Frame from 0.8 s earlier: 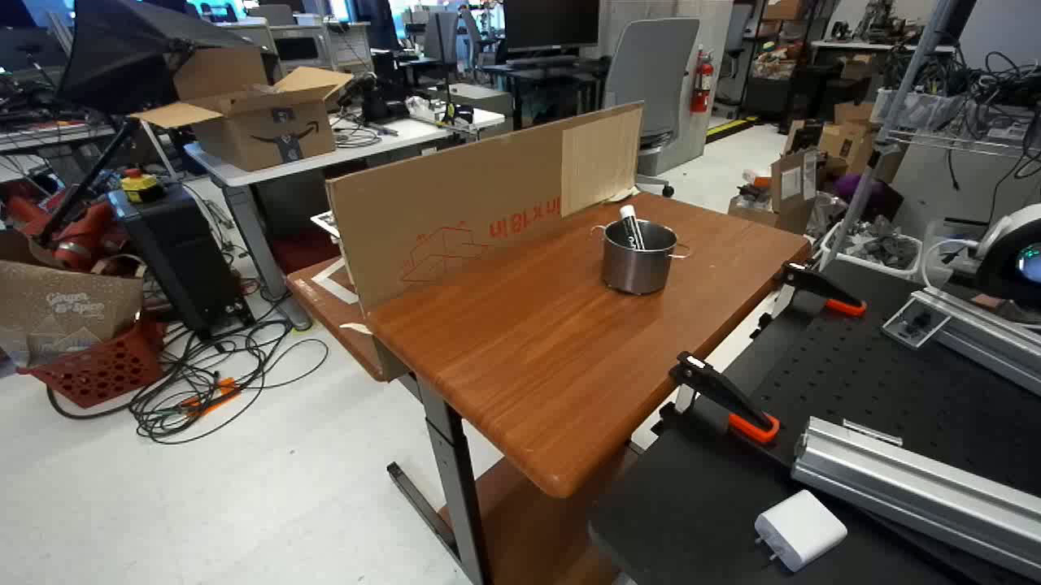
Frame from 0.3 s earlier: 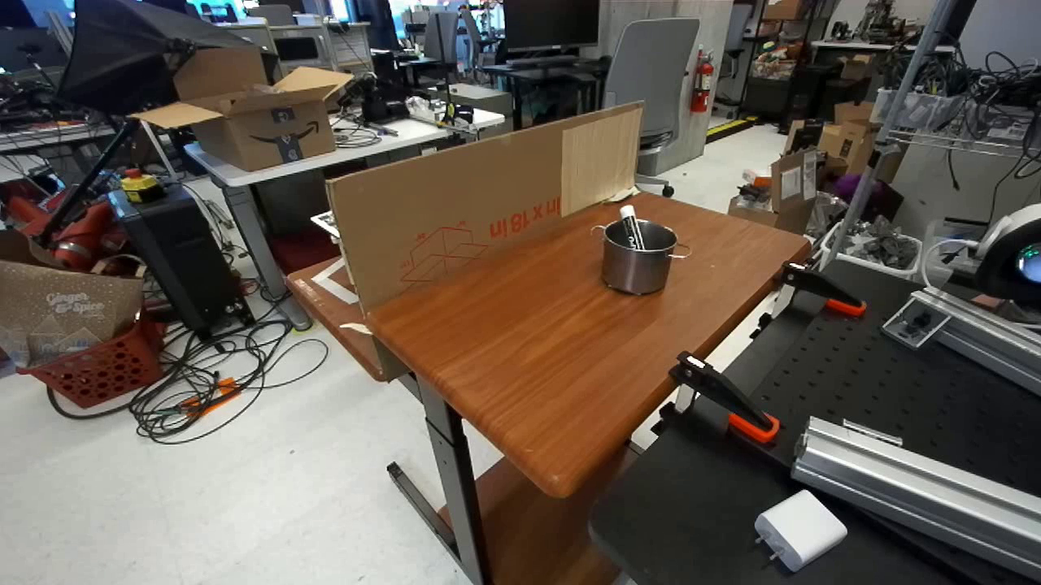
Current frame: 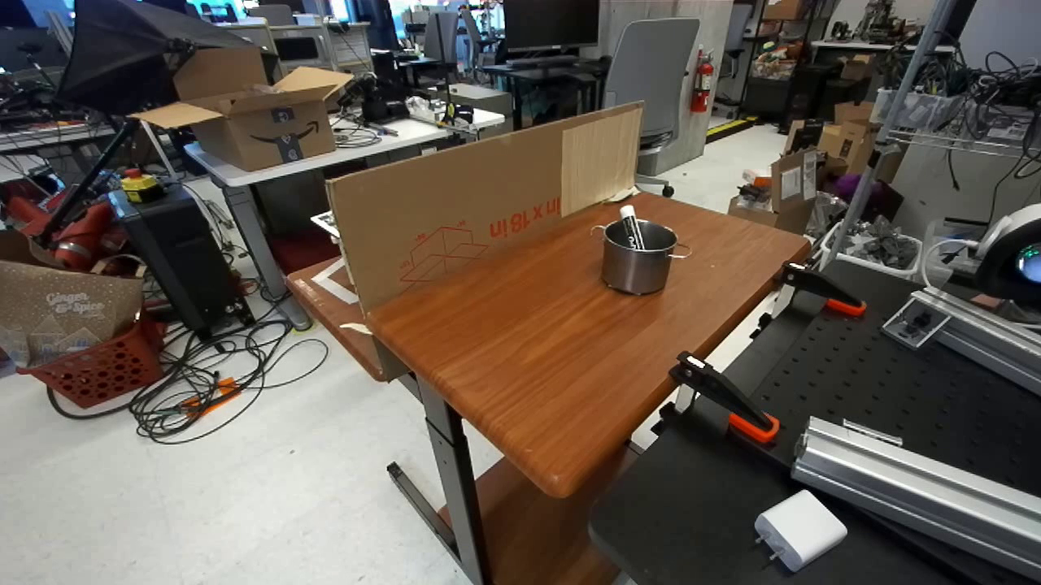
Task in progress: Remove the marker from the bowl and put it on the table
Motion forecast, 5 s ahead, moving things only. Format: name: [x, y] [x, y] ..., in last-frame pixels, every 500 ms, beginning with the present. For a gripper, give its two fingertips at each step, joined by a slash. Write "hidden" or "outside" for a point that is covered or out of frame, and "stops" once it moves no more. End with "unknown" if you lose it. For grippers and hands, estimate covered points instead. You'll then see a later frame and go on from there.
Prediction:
black and white marker: [636, 240] [636, 240] [636, 240] [636, 240] [636, 240] [636, 240] [636, 240] [636, 240] [636, 238] [638, 228] [640, 218]
gripper: outside outside [804, 28]/[745, 19] [730, 82]/[669, 76] [679, 126]/[619, 126] [647, 171]/[588, 175] [644, 199]/[586, 208] [653, 208]/[595, 220] [641, 214]/[601, 222] [624, 214]/[611, 217] [625, 211]/[612, 213]

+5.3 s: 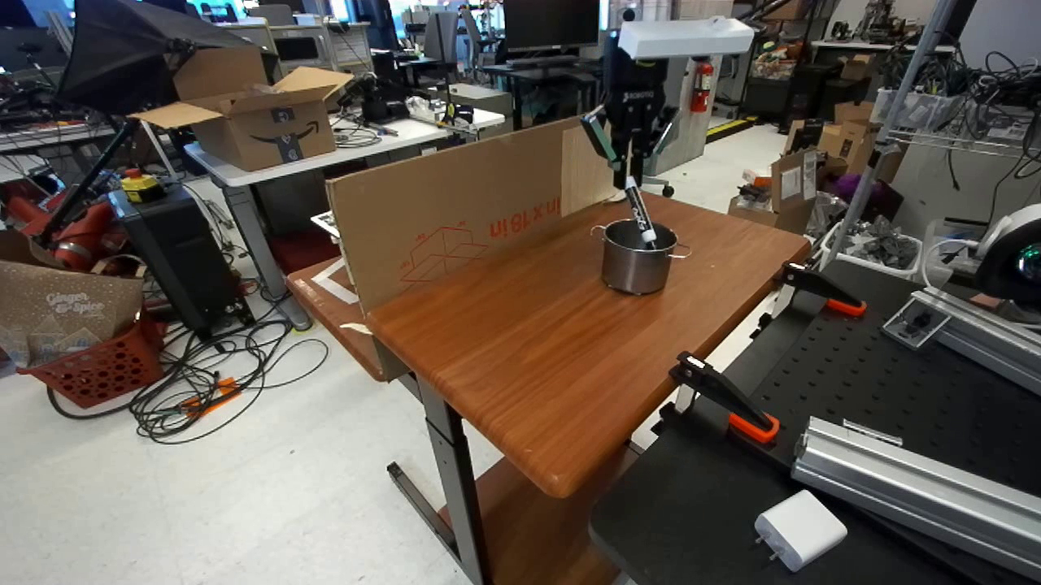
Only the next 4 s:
black and white marker: [641, 211] [659, 177] [673, 152] [657, 182] [641, 212] [627, 236] stops
gripper: [634, 185]/[622, 188] [672, 127]/[660, 128] [667, 115]/[654, 116] [648, 155]/[636, 156] [634, 200]/[623, 202] [624, 224]/[613, 226] [617, 226]/[605, 228] [628, 221]/[591, 226] [633, 213]/[585, 220]

